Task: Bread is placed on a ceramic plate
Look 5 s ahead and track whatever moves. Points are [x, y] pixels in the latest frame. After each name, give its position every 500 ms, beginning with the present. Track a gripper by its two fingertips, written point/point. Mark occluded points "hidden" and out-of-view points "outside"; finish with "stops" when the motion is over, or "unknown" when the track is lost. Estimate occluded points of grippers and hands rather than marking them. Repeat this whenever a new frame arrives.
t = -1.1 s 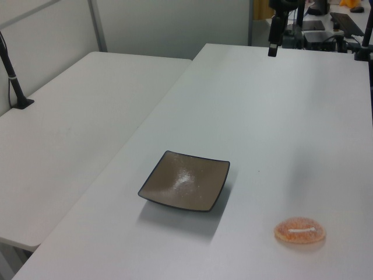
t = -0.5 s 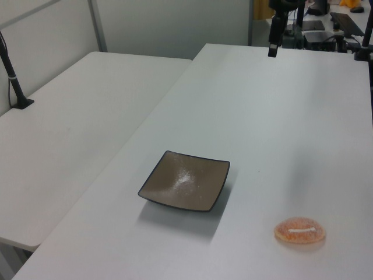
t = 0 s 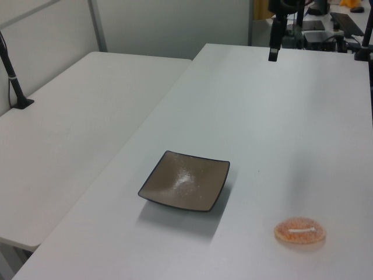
oval bread roll: [300, 230] [300, 230] [300, 230] [300, 230] [300, 230] [300, 230] [300, 230] [297, 226] [293, 221] [272, 193] [235, 151]
gripper: [276, 51]/[272, 61] [288, 81]/[293, 94] [314, 136]/[328, 156] [307, 178]/[317, 201] [304, 198]/[313, 222] [302, 210]/[310, 236] [298, 216]/[306, 242] [297, 226]/[301, 240] [296, 230]/[298, 235] [276, 204]/[276, 209] [233, 150]/[232, 153]

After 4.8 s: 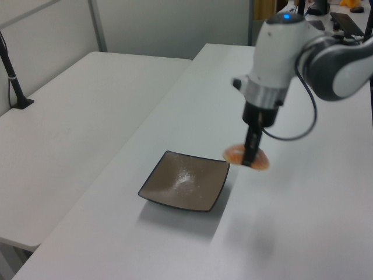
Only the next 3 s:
oval bread roll: [246, 157] [216, 143] [200, 161] [195, 171] [193, 179] stops
gripper: [247, 164]/[246, 168] [216, 147]/[215, 151] [200, 167]/[199, 170] [194, 179]/[192, 184] [196, 170]/[191, 188] [197, 134]/[191, 150] [241, 63]/[233, 75]

